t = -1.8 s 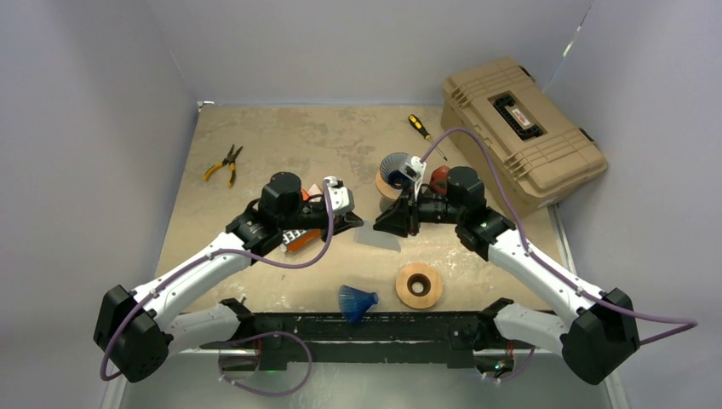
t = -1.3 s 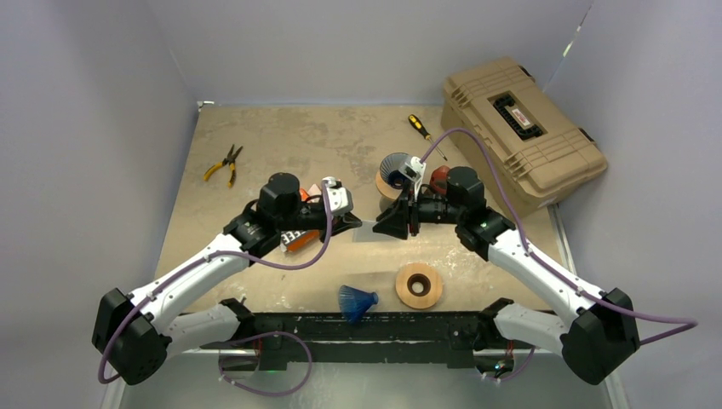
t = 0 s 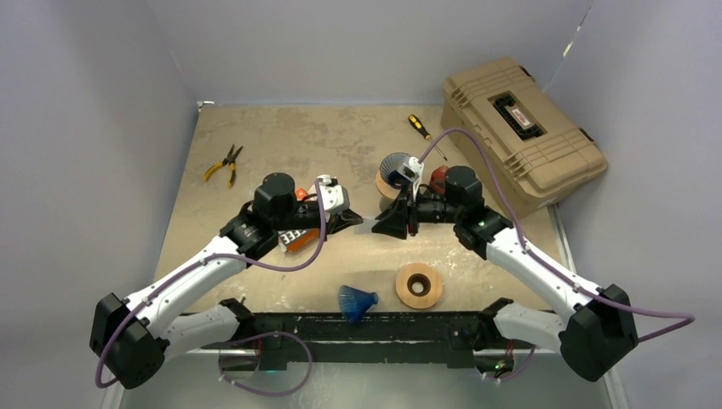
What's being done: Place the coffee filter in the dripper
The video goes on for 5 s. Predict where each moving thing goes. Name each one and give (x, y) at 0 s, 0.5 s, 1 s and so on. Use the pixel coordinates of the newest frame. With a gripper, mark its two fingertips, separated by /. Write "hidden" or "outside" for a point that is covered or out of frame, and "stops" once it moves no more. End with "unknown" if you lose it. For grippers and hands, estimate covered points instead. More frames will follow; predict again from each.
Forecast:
white paper coffee filter: (373, 226) (372, 223) (370, 218) (369, 220) (367, 222) (366, 223) (363, 223) (360, 231) (359, 227) (358, 225) (359, 217)
robot's left gripper: (363, 219)/(363, 221) (363, 216)/(363, 218) (356, 211)/(356, 212) (353, 210)/(354, 212) (353, 211)/(354, 213) (352, 218)/(352, 219) (349, 220)/(349, 222) stops
robot's right gripper: (372, 228)/(374, 220) (371, 233)/(378, 217) (374, 242)/(383, 224) (373, 236)/(380, 220) (372, 222)/(375, 214) (376, 216)/(376, 215) (379, 211)/(383, 206) (377, 219)/(392, 203) (378, 228)/(392, 208) (372, 232)/(387, 215) (370, 230)/(383, 216)

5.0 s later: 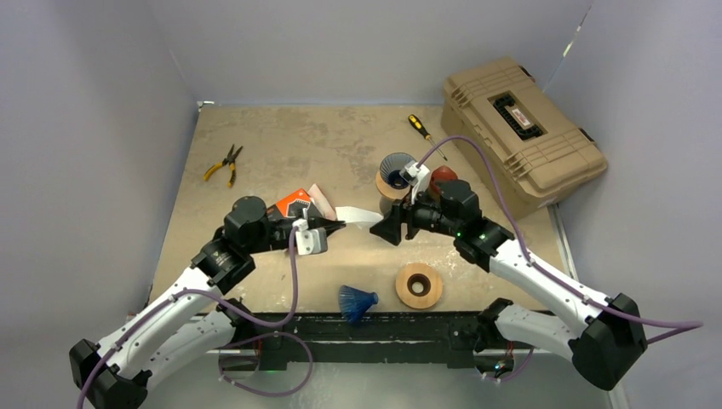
white paper coffee filter: (359, 217) (357, 220) (359, 230) (361, 233) (360, 229) (359, 226) (358, 223) (363, 217) (371, 227) (370, 219) (372, 211)
robot's left gripper: (346, 223)/(346, 225) (346, 227)/(346, 229) (343, 222)/(343, 224) (344, 223)/(344, 225) (345, 223)/(345, 225) (345, 223)/(345, 225) (345, 223)/(346, 225) (351, 222)/(351, 224) (356, 218)/(356, 220) (356, 210)/(356, 212) (361, 209)/(362, 212)
robot's right gripper: (370, 229)/(383, 216) (366, 215)/(378, 203) (373, 216)/(390, 197) (371, 226)/(389, 208) (374, 224)/(392, 204) (371, 229)/(390, 209) (371, 228)/(389, 209) (373, 221)/(390, 204) (377, 217)/(394, 199) (377, 222)/(392, 206) (380, 211)/(380, 211)

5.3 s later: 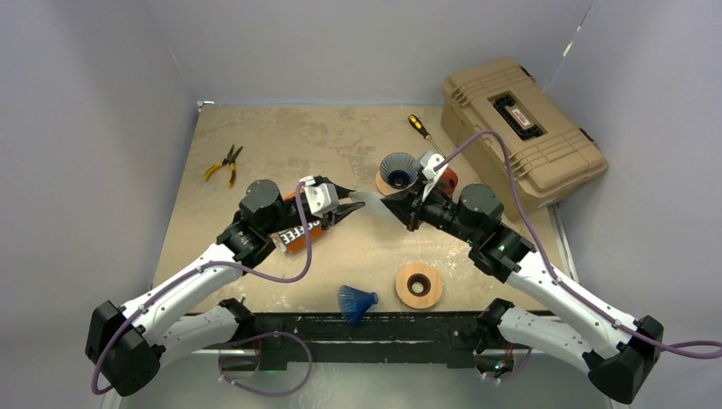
white paper coffee filter: (373, 204) (381, 178) (391, 158) (400, 154) (404, 157) (403, 158) (402, 165) (401, 162) (403, 166) stops
robot's left gripper: (362, 193)/(365, 203) (343, 159)/(365, 192) (342, 135)/(375, 147) (362, 149)/(394, 150) (373, 153)/(402, 150) (377, 155)/(406, 149) (379, 148)/(406, 144) (380, 157)/(397, 154) (386, 155)/(399, 153) (395, 157)/(402, 157) (392, 159)/(393, 159)
robot's right gripper: (380, 199)/(380, 199) (387, 175)/(387, 175) (401, 147)/(401, 147) (408, 149)/(408, 149) (411, 152)/(411, 152) (409, 152)/(409, 152) (405, 155)/(405, 155) (405, 156)/(405, 156) (401, 160)/(401, 160) (402, 163)/(402, 163) (410, 159)/(410, 159)

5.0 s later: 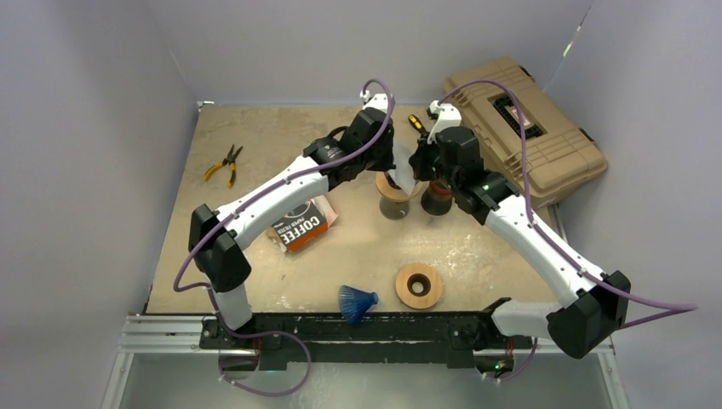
robot's left gripper: (392, 159)/(393, 159) (392, 156)/(394, 156) (398, 158)/(399, 158) (394, 156)/(395, 156) (381, 157)/(382, 157) (380, 156)/(382, 157) (393, 156)/(395, 157) (396, 154)/(397, 155) (382, 157)/(384, 157) (380, 157)/(393, 159) (365, 160)/(390, 164)
robot's right gripper: (411, 159)/(411, 159) (417, 160)/(417, 160) (400, 160)/(411, 158) (406, 161)/(423, 158) (412, 161)/(429, 159) (409, 160)/(428, 156) (397, 156)/(425, 149) (410, 156)/(438, 152) (414, 163)/(438, 160) (410, 163)/(434, 160) (408, 160)/(432, 157)

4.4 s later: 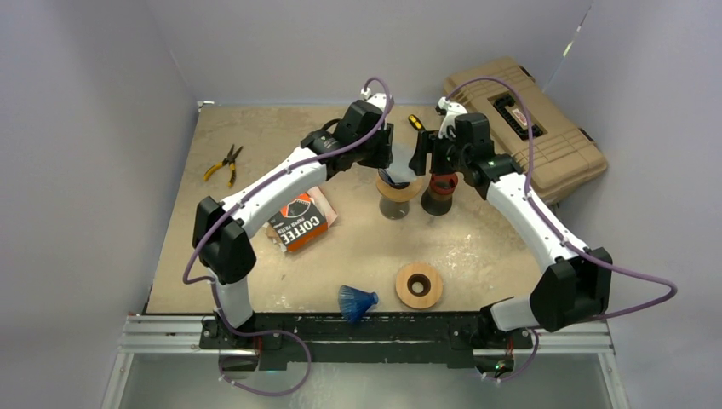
robot's left gripper: (382, 157)/(392, 159) (367, 159)/(392, 162) (366, 175)/(385, 174) (373, 172)/(388, 171) (374, 169)/(387, 169) (375, 166)/(390, 165) (371, 168)/(390, 167) (373, 163)/(392, 163) (378, 171)/(397, 173) (376, 169)/(393, 171) (372, 166)/(387, 168)
robot's right gripper: (411, 164)/(434, 161) (408, 160)/(432, 157) (408, 159)/(427, 156) (408, 164)/(423, 162) (409, 167)/(420, 166) (407, 169)/(421, 168) (405, 163)/(424, 161) (406, 163)/(427, 160) (404, 164)/(427, 159) (409, 164)/(422, 161) (409, 166)/(421, 163)

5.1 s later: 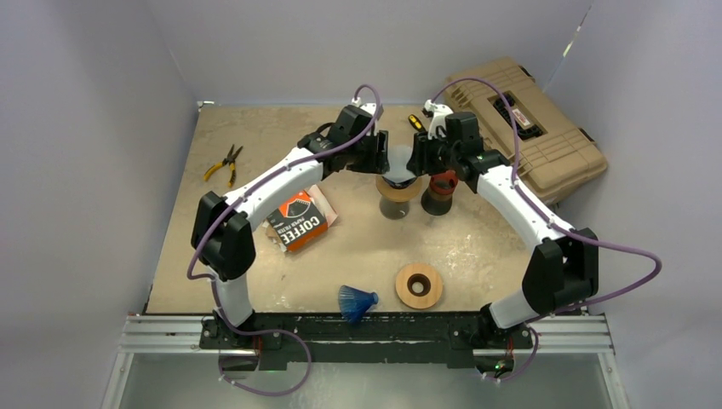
robot's right gripper: (409, 166)/(421, 163) (408, 155)/(426, 152) (410, 153)/(426, 151) (421, 159)/(434, 158) (419, 161)/(430, 161) (418, 161)/(430, 160) (416, 159)/(428, 158) (417, 162)/(428, 161) (418, 165)/(429, 164) (417, 165)/(428, 164) (414, 154)/(434, 150)

